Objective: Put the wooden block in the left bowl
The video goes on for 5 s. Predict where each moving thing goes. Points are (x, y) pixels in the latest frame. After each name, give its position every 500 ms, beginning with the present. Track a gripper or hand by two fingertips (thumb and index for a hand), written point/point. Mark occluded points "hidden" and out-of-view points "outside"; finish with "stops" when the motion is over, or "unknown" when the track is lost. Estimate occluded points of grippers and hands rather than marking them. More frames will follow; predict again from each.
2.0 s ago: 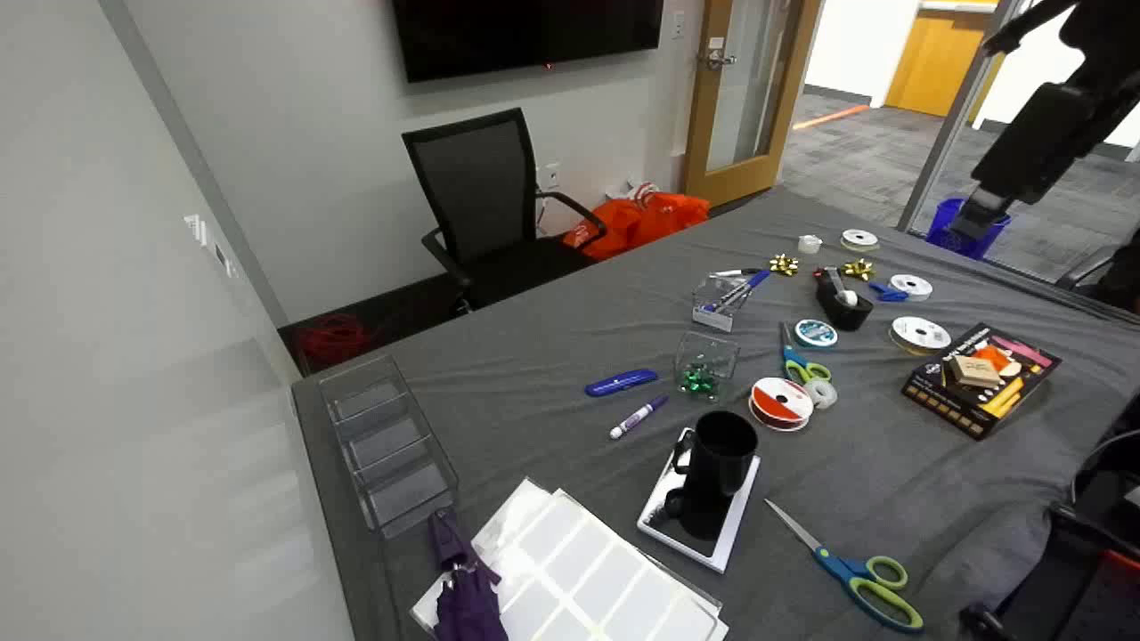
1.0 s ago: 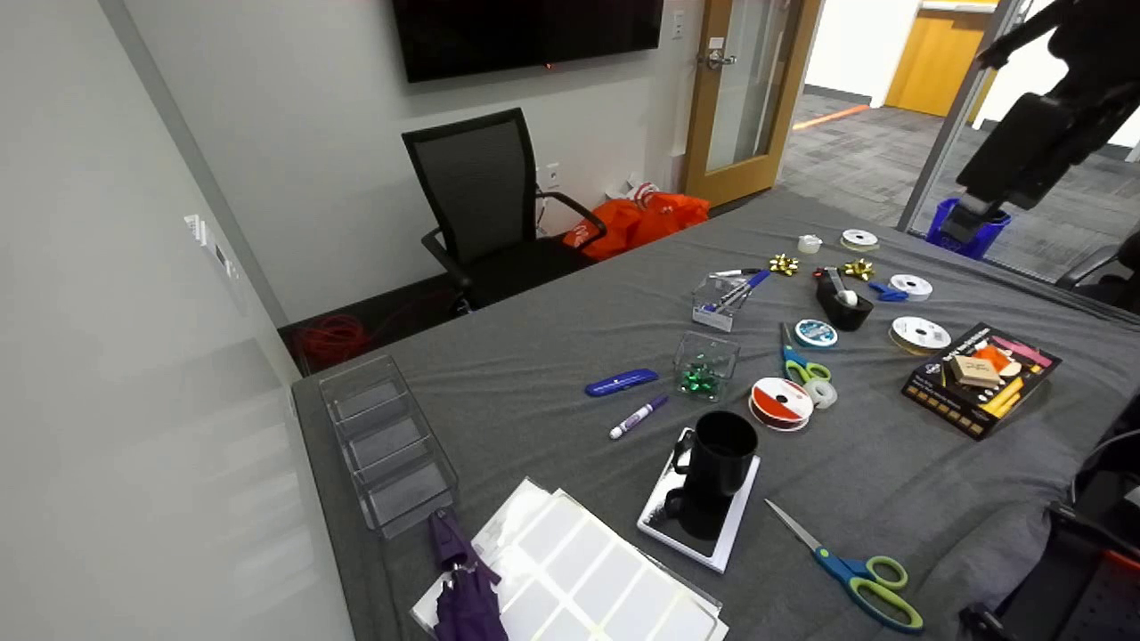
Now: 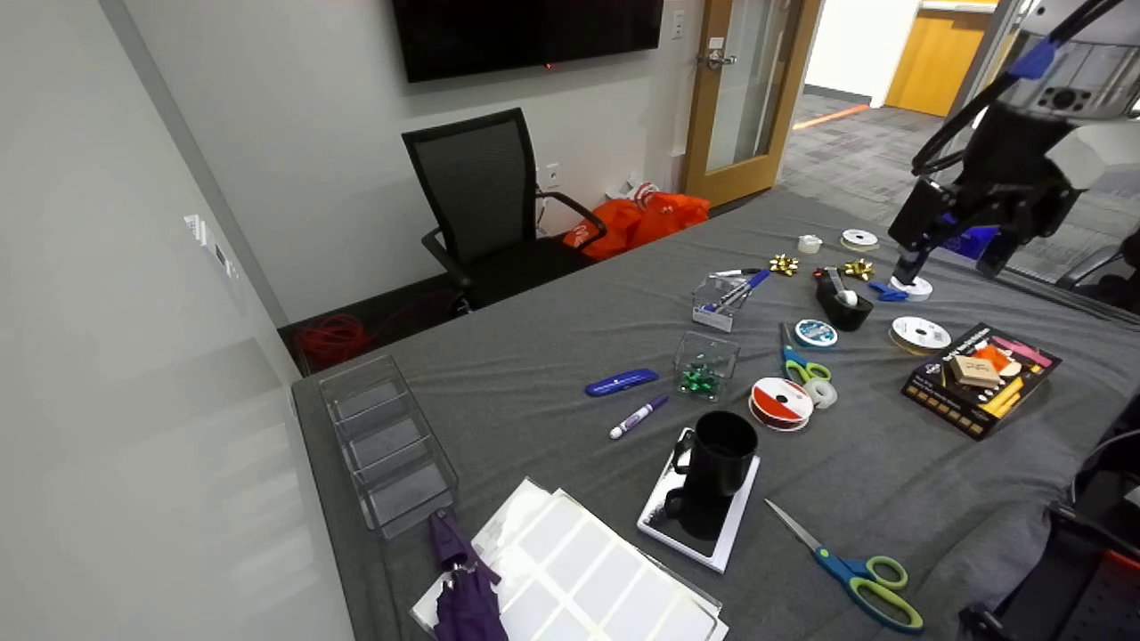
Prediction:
gripper: (980, 266)/(905, 274) (984, 270)/(909, 274) (995, 266)/(926, 264) (1020, 284)/(956, 277) (1044, 303)/(979, 300) (1044, 305)/(978, 302) (1036, 327)/(970, 321) (1034, 341)/(971, 337) (1032, 349)/(969, 346) (1014, 342)/(954, 339) (999, 346)/(941, 341)

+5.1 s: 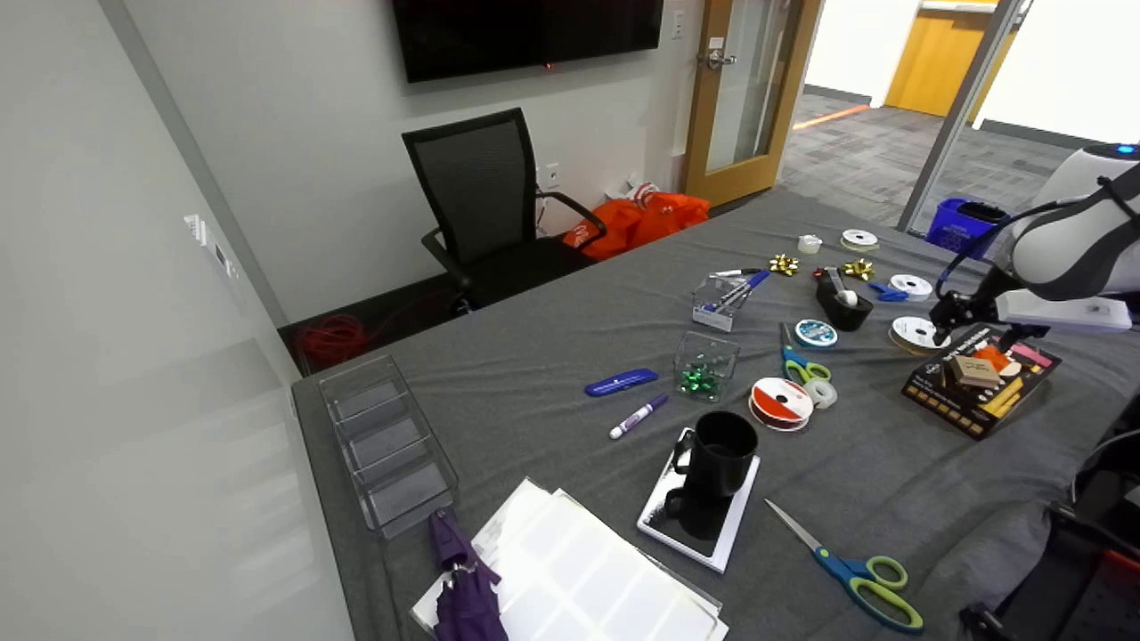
wooden block: (974, 372) (974, 372) (974, 372) (974, 372) (974, 372) (974, 372) (975, 372) (973, 369) (957, 353) (941, 337) (928, 329)
gripper: (998, 346)/(940, 341) (1002, 348)/(943, 343) (1003, 348)/(945, 345) (1002, 348)/(944, 345) (1012, 355)/(953, 351) (1014, 368)/(954, 362) (1009, 375)/(948, 367) (995, 386)/(956, 381) (992, 382)/(956, 376) (971, 355)/(935, 347) (945, 342)/(910, 332)

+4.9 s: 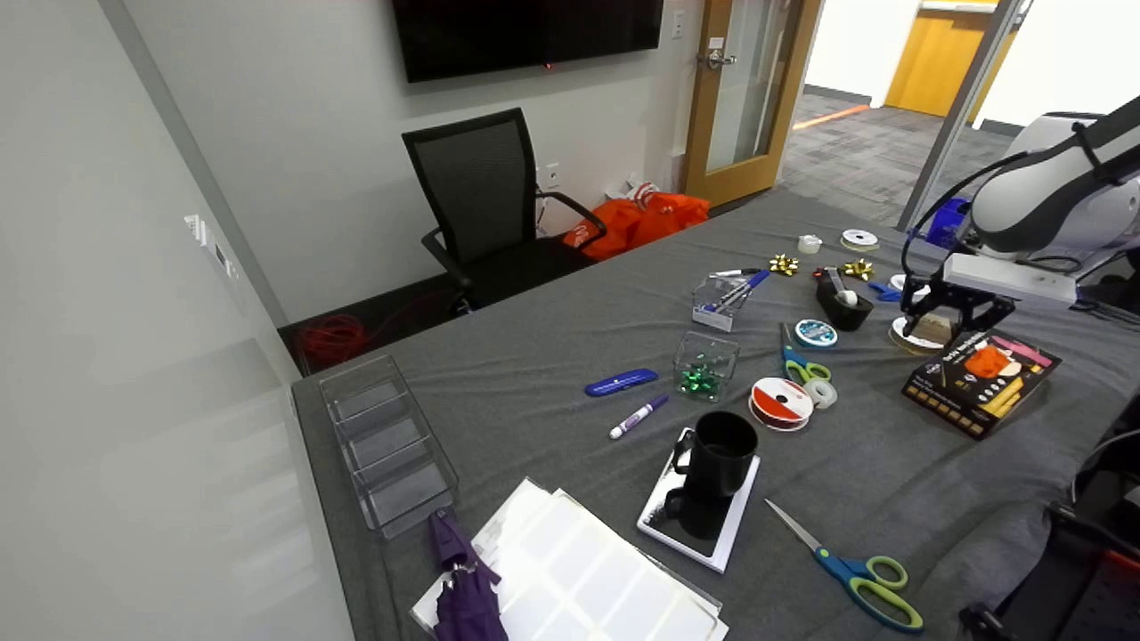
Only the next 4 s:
wooden block: (932, 328) (914, 331) (843, 331) (792, 334) (741, 336) (721, 349) (710, 362) stops
human hand: outside outside (1129, 167)/(1099, 182) (1103, 174)/(1069, 186) (1078, 181)/(1039, 190) (1094, 176)/(1052, 184) (1117, 169)/(1075, 176) (1136, 155)/(1115, 160) outside
gripper: (944, 342)/(910, 333) (929, 343)/(894, 333) (853, 348)/(820, 333) (781, 339)/(755, 320) (749, 350)/(728, 333) (720, 357)/(704, 340) (717, 364)/(694, 336) (730, 348)/(703, 319) (775, 337)/(737, 310)

